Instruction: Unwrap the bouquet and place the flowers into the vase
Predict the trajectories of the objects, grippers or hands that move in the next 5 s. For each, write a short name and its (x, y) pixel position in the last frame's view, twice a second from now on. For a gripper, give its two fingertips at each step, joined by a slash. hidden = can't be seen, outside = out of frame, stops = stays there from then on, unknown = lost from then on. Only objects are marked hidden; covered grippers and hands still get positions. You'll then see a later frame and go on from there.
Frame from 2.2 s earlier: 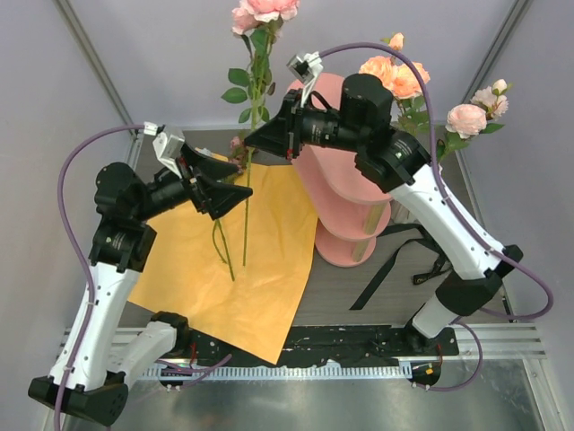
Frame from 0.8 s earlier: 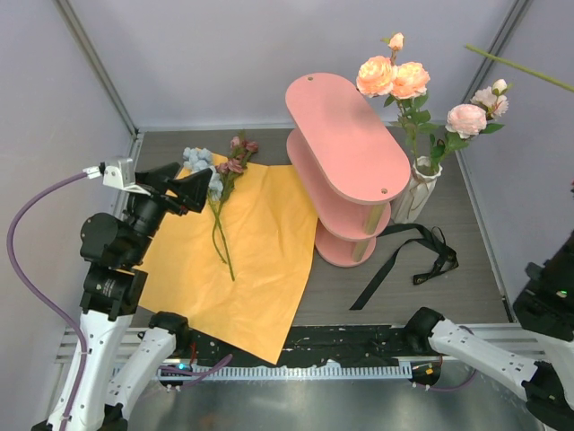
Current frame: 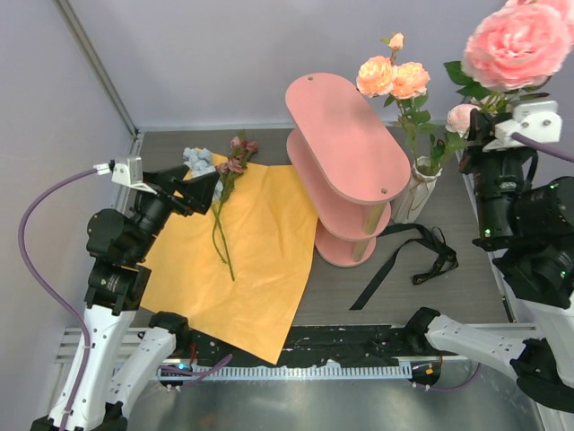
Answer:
pink rose stem: (507, 76) (451, 72) (466, 69) (464, 86) (451, 120) (444, 118) (441, 127) (439, 138) stops
blue flower stem: (211, 199) (211, 199) (211, 199) (211, 199) (211, 199) (211, 199) (211, 199) (211, 199) (211, 199) (209, 190) (205, 130)
robot's left gripper: (189, 165)/(217, 170) (187, 166)/(216, 172) (187, 169)/(217, 176) (190, 173)/(219, 176) (198, 190)/(226, 183) (199, 200)/(227, 190) (208, 215)/(227, 209) (209, 218)/(224, 213) (216, 218)/(222, 215) (214, 210)/(214, 209) (219, 185)/(219, 185)
robot's right gripper: (472, 108)/(473, 108) (445, 100)/(446, 100) (465, 102)/(466, 102) (447, 134)/(448, 134) (431, 154)/(446, 158) (436, 128)/(476, 139) (442, 172)/(484, 178) (365, 254)/(375, 224) (311, 233)/(314, 209) (265, 227)/(281, 205) (240, 213)/(258, 196)

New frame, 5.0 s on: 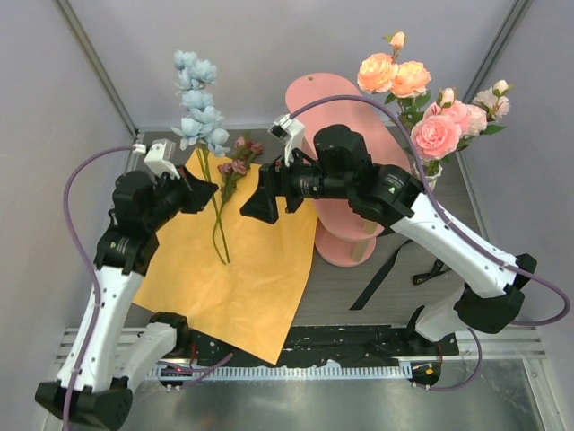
blue flower stem: (203, 130) (224, 128) (223, 124) (220, 124) (198, 121) (432, 81) (502, 106) (528, 117) (507, 105) (499, 85) (512, 81)
robot's left gripper: (216, 185)/(216, 185) (236, 192)/(236, 192) (237, 191)/(237, 191) (236, 192)/(236, 192) (226, 190)/(240, 199) (222, 191)/(239, 208) (225, 188)/(242, 203) (226, 187)/(243, 201) (228, 187)/(244, 200) (227, 190)/(243, 205) (228, 195)/(244, 210)
robot's right gripper: (242, 211)/(261, 193) (234, 202)/(244, 193) (219, 184)/(240, 175) (211, 176)/(226, 171) (221, 175)/(223, 174) (370, 138)/(372, 137) (493, 139)/(494, 138) (479, 154)/(481, 154) (456, 154)/(458, 154) (470, 133)/(471, 133) (489, 105)/(490, 105)

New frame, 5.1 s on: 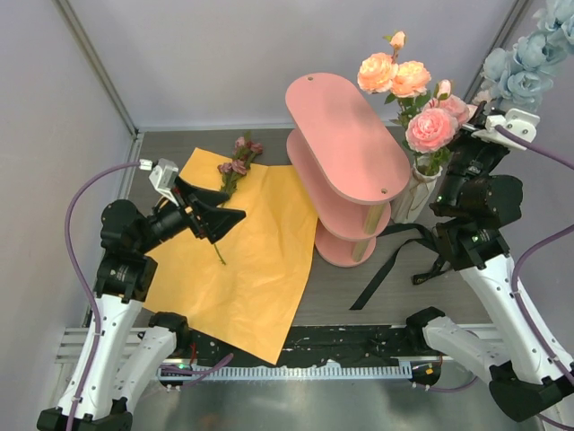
blue flower stem: (513, 81) (512, 92) (508, 103) (499, 127) (489, 155) (485, 162) stops
mauve rose stem: (232, 183) (232, 183) (232, 183) (232, 183) (232, 183) (232, 183) (232, 182) (231, 182) (231, 182) (213, 161) (227, 82)
robot's left gripper: (228, 195)/(244, 211) (226, 196)/(244, 203) (224, 208)/(244, 203) (215, 204)/(238, 194) (215, 204)/(234, 194) (213, 203)/(232, 196) (219, 211)/(232, 206) (217, 214)/(231, 211) (219, 215)/(227, 213) (216, 199)/(217, 199) (249, 136)/(250, 136)
robot's right gripper: (488, 103)/(489, 104) (480, 121)/(481, 122) (468, 139)/(469, 140) (445, 158)/(463, 169) (442, 193)/(465, 210) (400, 251)/(423, 259) (368, 299)/(379, 289) (361, 279)/(365, 262) (359, 263)/(366, 246) (355, 227)/(367, 215) (321, 185)/(332, 174)

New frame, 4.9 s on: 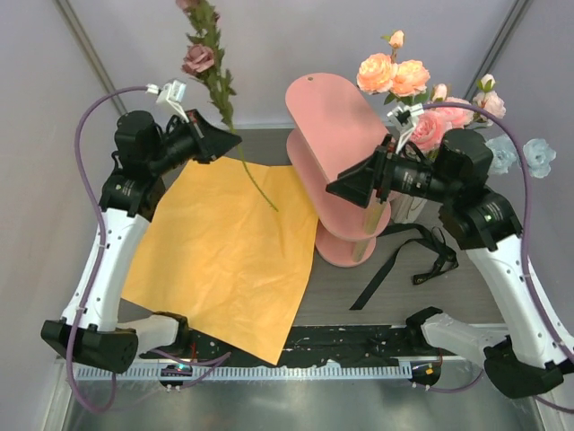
pink rose stem: (434, 135) (434, 135) (437, 136) (437, 136) (434, 136) (434, 136) (434, 136) (435, 136) (438, 132) (442, 130) (452, 135)
mauve rose stem: (217, 81) (319, 94) (335, 99) (348, 106) (406, 130) (447, 166) (366, 166) (323, 143) (327, 117) (345, 113) (374, 108)
robot's left gripper: (240, 137)/(240, 137) (318, 168)/(318, 168) (329, 184)/(329, 185) (336, 197)/(336, 197) (333, 188)/(335, 203) (317, 191)/(321, 210) (306, 197)/(311, 218) (296, 202)/(302, 225) stops
robot's right gripper: (327, 187)/(337, 176) (310, 146)/(324, 140) (327, 135)/(336, 131) (332, 138)/(332, 138) (371, 154)/(371, 153) (449, 195)/(449, 195) (391, 164)/(392, 164) (343, 140)/(343, 140) (367, 108)/(367, 108) (368, 124)/(368, 124) (386, 124)/(386, 124)

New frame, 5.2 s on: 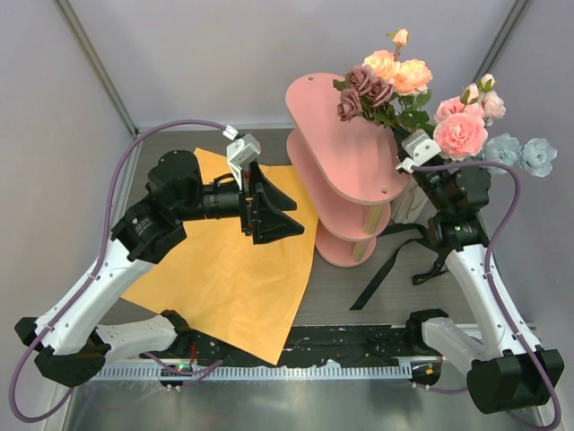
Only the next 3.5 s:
pink rose stem: (456, 136) (466, 136) (467, 141) (467, 146) (465, 147) (453, 130) (457, 130) (453, 137)
blue flower stem: (487, 160) (488, 159) (487, 165) (487, 171) (486, 174) (486, 164) stops
mauve rose stem: (383, 106) (403, 99) (406, 112) (409, 125) (412, 138) (415, 144) stops
robot's right gripper: (394, 125)/(394, 124) (411, 123)/(412, 123) (417, 135)/(418, 135) (423, 143)/(423, 143) (414, 157)/(424, 156) (413, 162)/(434, 160) (416, 182)/(452, 181) (423, 213)/(460, 218)

